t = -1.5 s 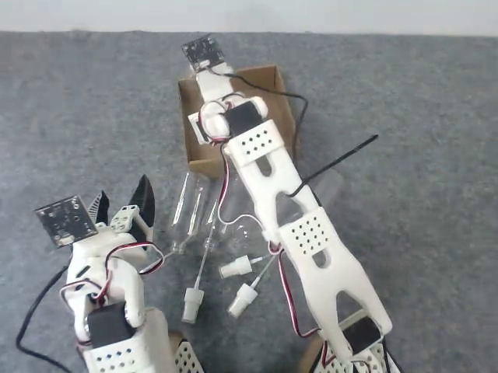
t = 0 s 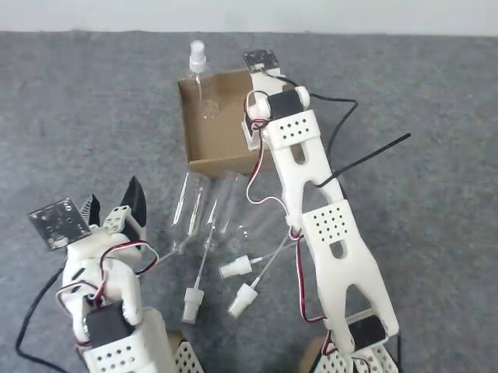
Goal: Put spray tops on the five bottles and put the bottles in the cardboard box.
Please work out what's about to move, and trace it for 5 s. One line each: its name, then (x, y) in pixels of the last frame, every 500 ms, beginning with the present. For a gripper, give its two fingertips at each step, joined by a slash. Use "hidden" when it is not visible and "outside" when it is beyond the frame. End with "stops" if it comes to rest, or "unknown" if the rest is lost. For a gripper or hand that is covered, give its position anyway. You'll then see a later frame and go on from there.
cardboard box: (237, 122) (240, 125) (242, 128) (244, 130) stops
clear bottle with spray top: (203, 82) (208, 82) (212, 83) (216, 85) (219, 87) stops
clear plastic bottle: (223, 210) (223, 212) (223, 215) (222, 217) stops
right gripper: (261, 134)/(275, 131) (262, 144)/(275, 141) (263, 153)/(275, 151) (263, 159)/(275, 157) (262, 163)/(274, 162) (262, 165)/(274, 164) (264, 157)/(277, 156) (258, 152)/(277, 149) (259, 162)/(282, 155) (269, 189)/(291, 175) (272, 216)/(288, 195)

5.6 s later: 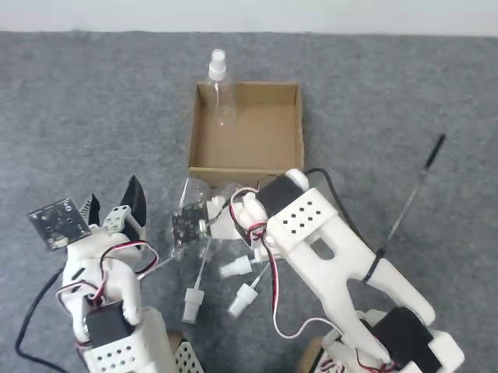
clear plastic bottle: (314, 204) (314, 204) (321, 208) (345, 217) (343, 217) (338, 217) (335, 216) (333, 216) stops
white spray top with tube: (254, 260) (254, 260) (255, 263) (258, 276) stops
white spray top with tube: (256, 282) (256, 282) (258, 284) (265, 295) stops
right gripper: (261, 241)/(269, 211) (254, 256)/(262, 214) (262, 254)/(265, 211) (271, 251)/(273, 208) (270, 247)/(275, 207) (268, 243)/(272, 209) (267, 240)/(270, 211) (265, 239)/(270, 211) (259, 235)/(269, 208) (250, 226)/(266, 201) (240, 217)/(263, 194)

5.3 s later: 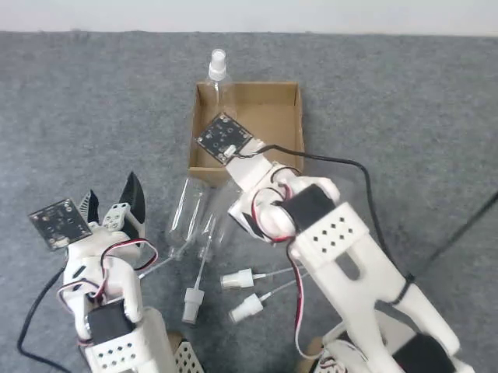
clear plastic bottle: (253, 198) (263, 201) (273, 205) (279, 206) stops
white spray top with tube: (145, 274) (145, 274) (145, 274) (145, 274) (145, 274) (145, 274) (145, 274) (145, 274) (145, 274) (133, 265) (119, 254)
left gripper: (91, 190)/(132, 172) (89, 194)/(130, 176) (86, 198)/(129, 180) (75, 209)/(117, 192) (65, 224)/(104, 212) (78, 241)/(117, 236) (89, 263)/(127, 264) (94, 278)/(129, 284) (97, 289)/(130, 298) (92, 282)/(117, 280) (85, 271)/(101, 255)
right gripper: (234, 211)/(261, 190) (240, 211)/(270, 189) (247, 210)/(278, 188) (251, 209)/(283, 187) stops

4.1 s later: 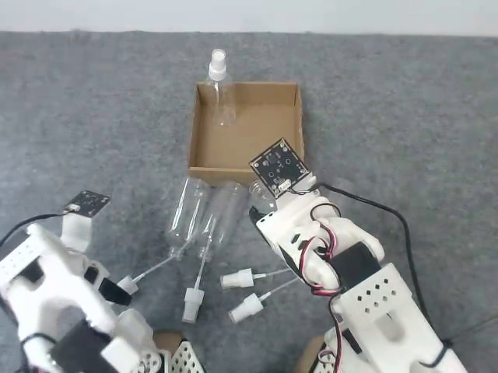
white spray top with tube: (145, 274) (131, 263) (116, 252) (105, 243) (105, 243) (105, 243) (104, 247) (101, 252) (97, 257) (91, 261) (91, 263)
left gripper: (97, 291)/(130, 301) (90, 280)/(114, 275) (83, 269)/(98, 250) (78, 260)/(86, 230) (78, 259)/(89, 230) (76, 257)/(91, 229) (74, 257)/(89, 232) (72, 259)/(86, 236) (71, 259)/(82, 239) (69, 254)/(77, 241) (69, 254)/(77, 242)

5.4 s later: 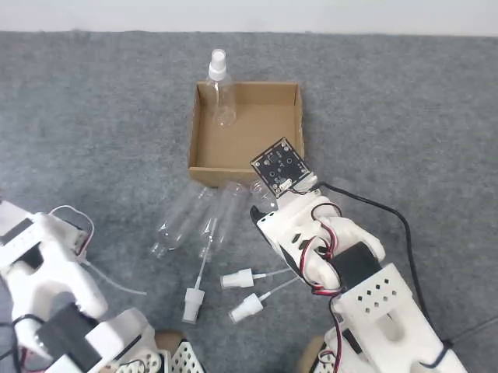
clear plastic bottle: (279, 206) (279, 206) (279, 206) (279, 206) (279, 206) (279, 206) (274, 209) (270, 211) (273, 208) stops
white spray top with tube: (93, 266) (97, 263) (100, 261) (96, 262) (96, 261) (81, 255) (70, 244) (76, 232) (96, 217) (99, 196) (84, 175)
left gripper: (72, 256)/(80, 245) (75, 256)/(84, 241) (78, 255)/(87, 238) (77, 253)/(87, 241) (77, 253)/(87, 241) (56, 244)/(65, 233) (41, 232)/(49, 221) (44, 217)/(50, 206) (61, 200)/(65, 186) (65, 179)/(67, 162) (52, 160)/(56, 144)

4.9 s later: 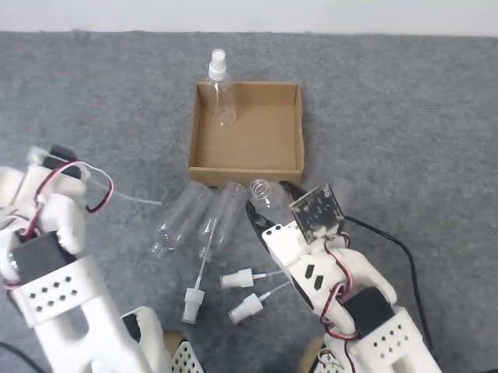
clear plastic bottle: (275, 207) (276, 206) (276, 206) (276, 206) (275, 205) (274, 206) (271, 208) (268, 210) (266, 211) (265, 213) (263, 215)
white spray top with tube: (86, 179) (74, 161) (73, 154) (84, 146) (91, 149) (98, 158) (108, 158) (116, 159) (134, 164) (148, 168) (160, 172)
left gripper: (55, 163)/(58, 147) (41, 148)/(45, 131) (37, 146)/(40, 126) (49, 138)/(53, 117) (52, 145)/(60, 123) (56, 159)/(66, 139) (68, 157)/(76, 137) (79, 156)/(87, 137) (99, 158)/(109, 139) (114, 160)/(127, 141) (124, 161)/(140, 142)
right gripper: (247, 200)/(280, 182) (248, 198)/(279, 180) (247, 198)/(279, 179) (247, 198)/(278, 178) (246, 198)/(277, 177) (246, 199)/(277, 178) (243, 202)/(273, 180) (240, 205)/(268, 181) (238, 206)/(266, 182) (237, 208)/(265, 184) (236, 212)/(263, 186)

